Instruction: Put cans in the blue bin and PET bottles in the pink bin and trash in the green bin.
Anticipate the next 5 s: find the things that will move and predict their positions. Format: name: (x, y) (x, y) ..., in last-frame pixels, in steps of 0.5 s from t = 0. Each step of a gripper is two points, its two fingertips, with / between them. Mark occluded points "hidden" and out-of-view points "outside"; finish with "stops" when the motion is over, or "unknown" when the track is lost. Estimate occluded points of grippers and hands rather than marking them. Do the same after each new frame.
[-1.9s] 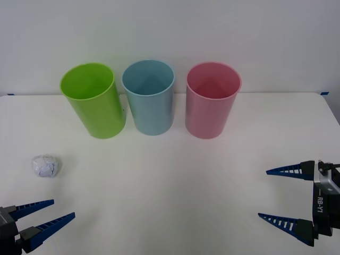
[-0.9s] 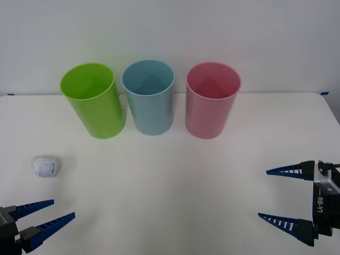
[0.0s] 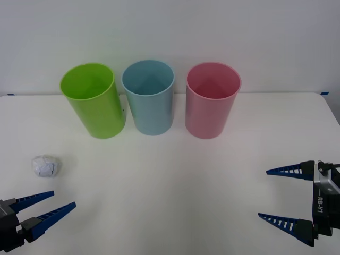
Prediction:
robot's left gripper: (73, 207)/(54, 195) (58, 182)/(36, 179) (45, 169)/(21, 169) (41, 164)/(15, 165) (37, 162)/(10, 161) (41, 164)/(14, 162) (45, 168)/(19, 166) (49, 169)/(23, 167) (55, 168)/(31, 166) (59, 167)/(34, 167) (63, 168)/(39, 167)

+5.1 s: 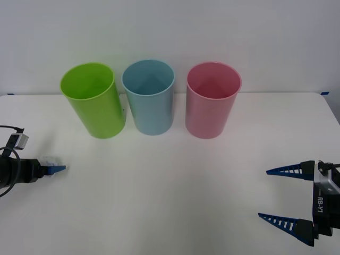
crumpled white paper ball: (45, 166) (45, 166) (46, 167) (47, 167) (44, 167) (39, 164) (34, 160) (28, 146) (22, 122) (19, 89) (28, 73)
robot's left gripper: (64, 168)/(40, 167) (63, 166)/(38, 165) (61, 166)/(41, 165) (53, 165)/(47, 165) (57, 164)/(51, 163) (54, 162)/(49, 160) (47, 159)/(42, 158) (42, 145)/(37, 144) (33, 120)/(29, 119) (29, 82)/(26, 81) (28, 51)/(23, 51)

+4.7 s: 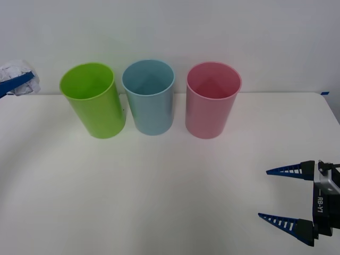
crumpled white paper ball: (19, 78) (33, 71) (47, 63) (58, 62) (64, 68) (71, 75) (83, 93) (90, 105) hidden hidden hidden
robot's left gripper: (29, 73)/(26, 72) (36, 49)/(31, 49) (62, 50)/(57, 50) (69, 60)/(64, 60) (75, 66)/(69, 66) (80, 68)/(74, 68) (81, 64)/(69, 64) (88, 62)/(64, 61) (87, 60)/(63, 58) (88, 58)/(67, 55) (76, 35)/(59, 34)

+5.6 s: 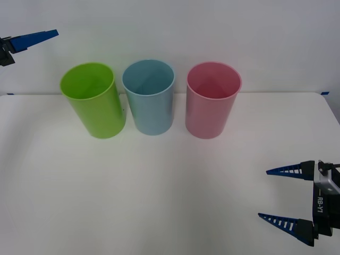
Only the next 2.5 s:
robot's left gripper: (53, 34)/(43, 34) (28, 63)/(19, 59) (21, 113)/(10, 103) (40, 157)/(28, 144) (51, 189)/(39, 177) (57, 206)/(43, 192)

